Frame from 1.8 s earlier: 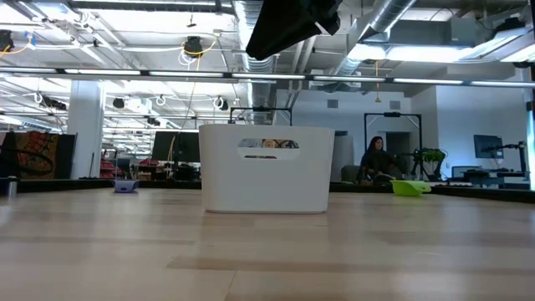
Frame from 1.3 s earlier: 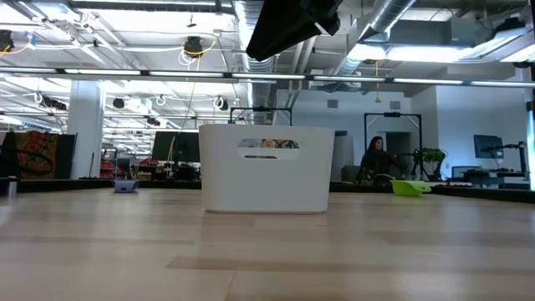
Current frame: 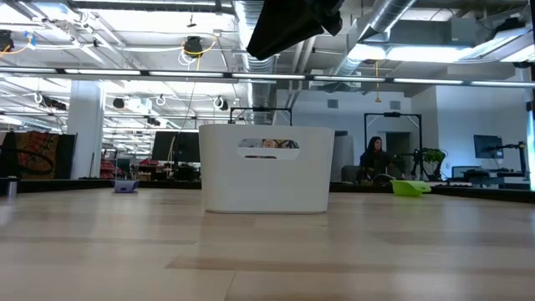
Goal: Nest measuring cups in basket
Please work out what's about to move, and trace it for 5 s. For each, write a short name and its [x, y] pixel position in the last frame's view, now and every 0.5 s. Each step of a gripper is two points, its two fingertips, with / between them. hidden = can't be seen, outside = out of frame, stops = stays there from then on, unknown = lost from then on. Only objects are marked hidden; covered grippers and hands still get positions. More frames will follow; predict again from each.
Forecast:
robot's left gripper: outside outside outside outside outside outside outside outside outside outside [54, 169]/[58, 171]
robot's right gripper: [250, 55]/[258, 59] [253, 59]/[261, 63] [254, 55]/[261, 60] [217, 12]/[226, 25] outside/[143, 4] [113, 20]/[126, 43] [136, 29]/[147, 50] [230, 22]/[235, 35] [236, 25]/[241, 36] [274, 60]/[278, 65] [310, 119]/[314, 121]

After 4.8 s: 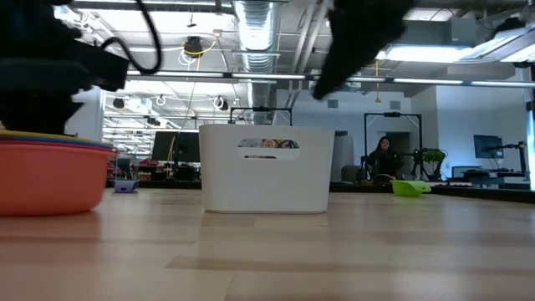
orange measuring cup: [47, 179] [58, 180] [58, 180] [59, 180] [66, 180] [72, 180] stops
pink measuring cup: [47, 169] [58, 168] [58, 168] [59, 168] [66, 168] [71, 168] stops
blue measuring cup: [47, 162] [58, 161] [58, 161] [59, 161] [66, 161] [71, 161] stops
yellow measuring cup: [46, 155] [56, 153] [56, 153] [57, 153] [64, 152] [70, 153] stops
robot's left gripper: [48, 174]/[51, 177] [70, 138]/[74, 134] outside outside outside outside [1, 141]/[1, 139] [83, 101]/[83, 100] [146, 109]/[148, 108] [189, 115]/[198, 111] [184, 114]/[193, 109]
robot's right gripper: [314, 100]/[316, 100] [224, 49]/[229, 66] [110, 82]/[111, 83] outside [4, 124]/[4, 124] [15, 118]/[16, 119] [69, 55]/[71, 56] [229, 40]/[229, 42] [325, 32]/[325, 34] [370, 103]/[376, 106] [399, 151]/[416, 150]

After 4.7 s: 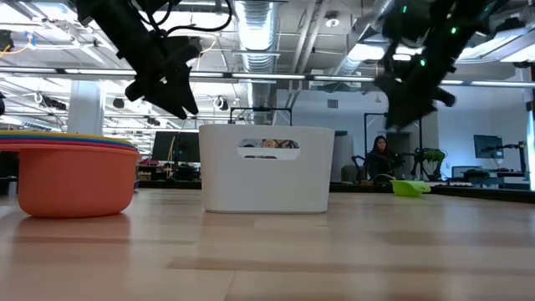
green measuring cup: [410, 187] [410, 187] [394, 187] [379, 186] [372, 186] [370, 184] [351, 155] [311, 72] [286, 44] [274, 37] [258, 30]
robot's left gripper: [186, 116]/[195, 112] [184, 104]/[193, 100] [170, 100]/[179, 96] [167, 99]/[176, 94] [165, 96]/[174, 92] [167, 93]/[176, 88] [177, 84]/[186, 77] [232, 66]/[241, 57] [265, 42]/[274, 35] [263, 53]/[270, 48] [250, 51]/[251, 51]
robot's right gripper: [383, 129]/[396, 130] [408, 164]/[424, 161] [411, 186]/[427, 182] [393, 171]/[407, 170] [374, 175]/[387, 177] [380, 187]/[387, 187] [350, 152]/[351, 153] [314, 68]/[314, 69] [293, 51]/[294, 53] [285, 40]/[286, 43] [274, 28]/[278, 33]

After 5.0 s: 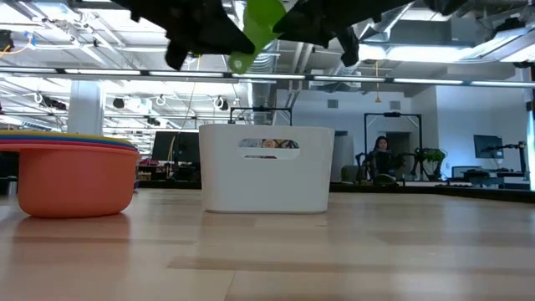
green measuring cup: [258, 30] [212, 30] [169, 56] [120, 64] [70, 71] [62, 100] [61, 119] [64, 131] [68, 144] stops
robot's left gripper: [250, 51]/[251, 51] [201, 39]/[201, 39] [154, 59]/[154, 59] [43, 31]/[43, 31] outside outside outside outside outside [110, 120]/[111, 119] [189, 121]/[193, 117]
robot's right gripper: [274, 28]/[278, 33] [281, 11]/[285, 27] [302, 71]/[306, 75] [318, 95]/[321, 99] [323, 96]/[326, 101] [323, 94]/[326, 99] [323, 94]/[326, 100] [323, 96]/[326, 101] [325, 101]/[327, 106] [325, 104]/[328, 109] [320, 85]/[322, 93]

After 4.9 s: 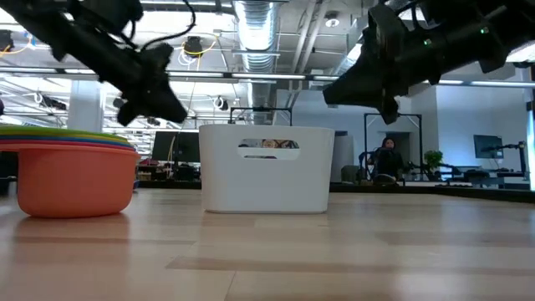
teal measuring cup: hidden hidden hidden hidden hidden hidden [178, 117] [157, 91] [102, 85] [66, 107] [66, 137]
robot's left gripper: [182, 119]/[185, 115] [226, 120]/[231, 115] [248, 158]/[255, 156] [255, 175]/[261, 174] [254, 189]/[258, 188] [246, 171]/[246, 171] [199, 133]/[199, 133] [181, 99]/[181, 99] [112, 94]/[112, 93] [92, 131]/[92, 129] [95, 116]/[94, 109]
robot's right gripper: [321, 93]/[323, 100] [330, 68]/[332, 77] [336, 88]/[338, 92] [340, 88]/[341, 91] [340, 90]/[341, 92] [341, 90]/[342, 93] [340, 92]/[341, 94] [306, 44]/[307, 46] [220, 33]/[223, 40] [214, 36]/[219, 47] [215, 42]/[222, 55]

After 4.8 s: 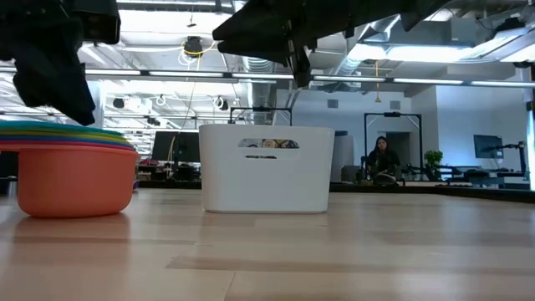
purple measuring cup: [125, 186] [125, 186] [125, 186] [128, 186] [131, 186] [145, 166] [167, 86] [169, 63] [169, 68] [153, 23] [87, 26]
robot's left gripper: [93, 120]/[91, 109] [116, 112]/[122, 114] [129, 144]/[136, 148] [118, 166]/[128, 168] [118, 179]/[125, 182] [141, 160]/[141, 160] [167, 77]/[167, 77] [173, 60]/[173, 60] [179, 65]/[179, 65] [162, 27]/[162, 21] [106, 31]/[106, 31]
robot's right gripper: [214, 36]/[220, 49] [218, 52]/[225, 65] [229, 75]/[236, 86] [235, 88]/[243, 97] [240, 97]/[248, 106] [224, 67]/[232, 80] [190, 37]/[208, 67] [173, 47]/[187, 68] [175, 53]/[179, 58] [163, 6]/[163, 6] outside

